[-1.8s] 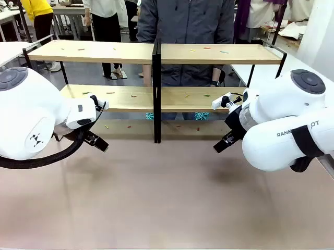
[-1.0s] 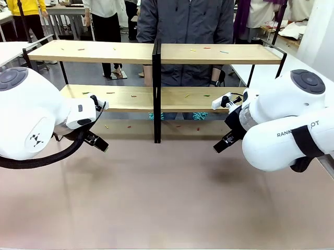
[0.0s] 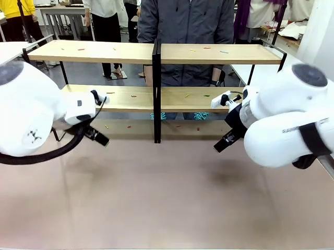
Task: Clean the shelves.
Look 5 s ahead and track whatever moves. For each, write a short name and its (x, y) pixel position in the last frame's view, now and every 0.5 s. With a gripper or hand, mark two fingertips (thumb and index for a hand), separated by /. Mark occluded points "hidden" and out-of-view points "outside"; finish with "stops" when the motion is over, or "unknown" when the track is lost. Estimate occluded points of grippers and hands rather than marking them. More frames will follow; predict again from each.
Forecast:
turquoise microfiber duster: (157, 107) (157, 107) (170, 99) (192, 42) (189, 7) (168, 5) (148, 3) (134, 2) (124, 9) (124, 16) (124, 15)
left gripper: (109, 143)/(106, 146) (83, 73)/(81, 78) (44, 27)/(43, 33) (40, 28)/(39, 33) (52, 38)/(51, 43) (55, 41)/(54, 46) (57, 44)/(56, 49) (58, 45)/(57, 50) (58, 45)/(57, 50) (59, 46)/(58, 51) (64, 22)/(70, 42)
right gripper: (214, 148)/(218, 152) (258, 93)/(260, 99) (272, 66)/(274, 73) (267, 62)/(268, 69) (261, 59)/(262, 65) (255, 54)/(256, 60) (249, 49)/(250, 55) (246, 47)/(247, 53) stops
hand on the left: (155, 99)/(152, 105) (155, 99)/(152, 105) (163, 83)/(163, 92) (178, 30)/(185, 40) (173, 2)/(186, 9) (156, 2)/(169, 6) (139, 3)/(153, 3) (131, 9)/(145, 6) (135, 19)/(145, 9) (136, 23)/(143, 14) (136, 22)/(142, 13)

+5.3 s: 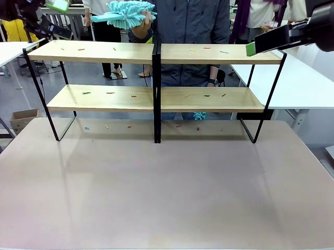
turquoise microfiber duster: (124, 15) (123, 14) (121, 15) (118, 17) (115, 15) (111, 12) hidden hidden hidden hidden hidden
turquoise microfiber duster: (202, 108) (202, 108) (202, 108) (202, 108) (205, 108) (209, 108) (213, 108) (215, 109) (217, 109) (208, 109) (184, 103)
left gripper: (67, 7)/(77, 36) (78, 5)/(83, 34) (92, 1)/(95, 31) (98, 2)/(101, 30) (98, 4)/(100, 25) (99, 7)/(98, 18) outside outside outside outside outside
hand on the left: (136, 22)/(142, 12) (135, 21)/(142, 12) (134, 22)/(140, 13) (133, 23)/(138, 15) (132, 23)/(141, 16) (131, 23)/(147, 17) (138, 52)/(150, 51) (150, 101)/(150, 107) (154, 111)/(152, 119) (162, 106)/(160, 113) (174, 96)/(174, 103)
hand on the right: (207, 99)/(209, 105) (207, 99)/(209, 105) (207, 99)/(209, 105) (207, 99)/(210, 105) (210, 100)/(212, 106) (214, 101)/(217, 107) (217, 105)/(220, 111) (219, 110)/(223, 117) (216, 114)/(221, 119) (216, 110)/(219, 116) (208, 102)/(209, 109)

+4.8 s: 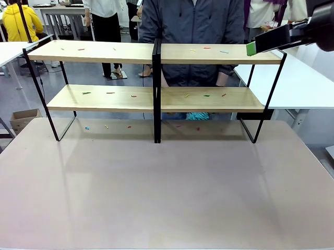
turquoise microfiber duster: hidden (13, 9) (43, 89) (73, 153) (101, 156) (44, 165) (29, 145) (30, 142) (76, 129) (84, 130) (119, 125)
turquoise microfiber duster: (194, 108) (168, 95) (170, 92) (173, 92) (174, 104) (189, 109) (208, 110) (226, 110) (236, 110) (238, 109) (232, 104)
red paper clip: (198, 129) (198, 129) (198, 129) (198, 129) (198, 129) hidden hidden hidden hidden (262, 129) (262, 129)
left gripper: outside outside outside (24, 161)/(22, 165) (76, 162)/(74, 166) outside outside outside (45, 139)/(42, 143) (60, 139)/(56, 143) (101, 135)/(97, 139)
hand on the left: (175, 99)/(172, 106) (173, 93)/(176, 99) (174, 83)/(171, 86) (176, 76)/(169, 78) (182, 85)/(174, 86) (194, 87)/(187, 89) (208, 87)/(203, 89) (222, 86)/(218, 89) (229, 86)/(224, 89) (223, 85)/(218, 89) (211, 84)/(204, 88)
hand on the right: (210, 106)/(212, 113) (205, 96)/(205, 103) (212, 98)/(214, 105) (218, 100)/(220, 107) (219, 99)/(222, 105) (220, 99)/(223, 105) stops

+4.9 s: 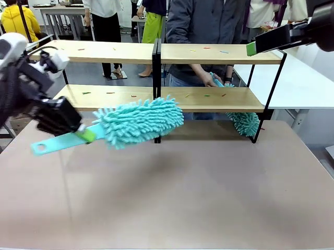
turquoise microfiber duster: (112, 128) (148, 110) (150, 107) (159, 103) (168, 100) (179, 102) (190, 104) (199, 105) (209, 105) (228, 108) (242, 114)
turquoise microfiber duster: (237, 106) (214, 96) (180, 96) (174, 102) (170, 106) hidden hidden hidden (113, 23) (92, 23) (56, 39)
yellow paper clip: (187, 96) hidden hidden hidden (187, 96) hidden hidden hidden hidden hidden (250, 152)
green paper clip: (207, 95) (207, 95) (207, 95) (207, 95) (207, 95) (207, 95) (207, 95) hidden hidden hidden (255, 163)
red paper clip: (224, 95) (224, 95) (224, 95) (224, 95) (224, 95) (224, 95) (224, 95) hidden hidden hidden (262, 135)
left gripper: (93, 137)/(90, 142) (132, 127)/(128, 130) (138, 123)/(133, 126) (154, 119)/(149, 120) (169, 116)/(164, 116) (179, 117)/(174, 116) (189, 118)/(184, 117) (200, 119)/(195, 118) (210, 121)/(205, 120) (226, 126)/(221, 125) (230, 124)/(225, 125)
hand on the left: (217, 84)/(210, 88) (187, 81)/(183, 87) outside outside (153, 110)/(150, 117) outside outside outside (114, 6)/(106, 10) outside (52, 11)/(44, 12)
hand on the right: (223, 97)/(225, 104) (222, 99)/(224, 105) (221, 104)/(223, 110) (218, 109)/(220, 115) (215, 113)/(217, 118) (214, 108)/(216, 114) (213, 103)/(214, 109) (216, 103)/(217, 109) (218, 103)/(220, 109) outside outside

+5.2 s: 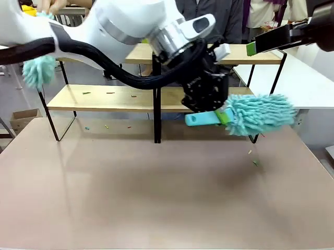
turquoise microfiber duster: (244, 116) (227, 121) (204, 120) (160, 97) (65, 34) hidden hidden hidden (3, 27) (27, 177) (35, 177)
turquoise microfiber duster: (41, 51) (70, 44) (101, 46) (138, 85) (158, 108) (158, 108) (161, 107) (180, 70) (192, 26) (189, 28) (180, 31)
left gripper: (226, 121)/(222, 123) (204, 126)/(200, 128) (177, 126)/(172, 128) (130, 105)/(126, 109) (28, 50)/(25, 56) outside outside outside outside outside outside
hand on the left: (52, 11)/(44, 12) outside outside outside (153, 111)/(151, 118) (153, 111)/(150, 118) (156, 97)/(152, 103) (157, 56)/(153, 61) (165, 23)/(161, 31) (159, 19)/(153, 26) (145, 25)/(138, 32)
hand on the right: outside outside (215, 109)/(216, 116) (213, 112)/(214, 118) (212, 114)/(214, 119) (217, 114)/(218, 119) (212, 113)/(211, 117) (216, 108)/(214, 114) (222, 103)/(222, 109) stops

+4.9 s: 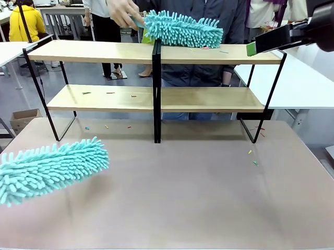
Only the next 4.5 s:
turquoise microfiber duster: (29, 177) (58, 176) (91, 162) (106, 154) (119, 145) (120, 137) (120, 134) (118, 135) (97, 135) (85, 140)
turquoise microfiber duster: (177, 29) (189, 40) (209, 25) (196, 67) (178, 102) hidden hidden hidden (161, 106) (145, 67)
yellow paper clip: (193, 51) (205, 61) (214, 157) stops
red paper clip: (205, 48) (222, 62) (224, 170) stops
blue paper clip: (224, 52) hidden (272, 183) stops
left gripper: outside (21, 193)/(17, 196) (76, 178)/(72, 179) (93, 170)/(89, 170) (108, 160)/(104, 160) (114, 150)/(109, 149) (116, 149)/(111, 147) (113, 151)/(108, 149) (99, 150)/(93, 151) (90, 155)/(84, 156)
hand on the left: (144, 23)/(137, 29) (150, 34)/(140, 41) (166, 15)/(158, 25) (163, 55)/(156, 62) (159, 90)/(155, 95) (155, 105)/(153, 112) (152, 111)/(149, 118) (153, 111)/(150, 118) (156, 94)/(152, 99) (138, 50)/(134, 55)
hand on the right: (220, 103)/(221, 109) (218, 103)/(219, 109) (218, 103)/(219, 109) (217, 105)/(217, 111) (215, 108)/(213, 114) (214, 111)/(213, 116) (216, 114)/(217, 119) (219, 114)/(220, 119) (214, 112)/(213, 117) (219, 110)/(216, 116)

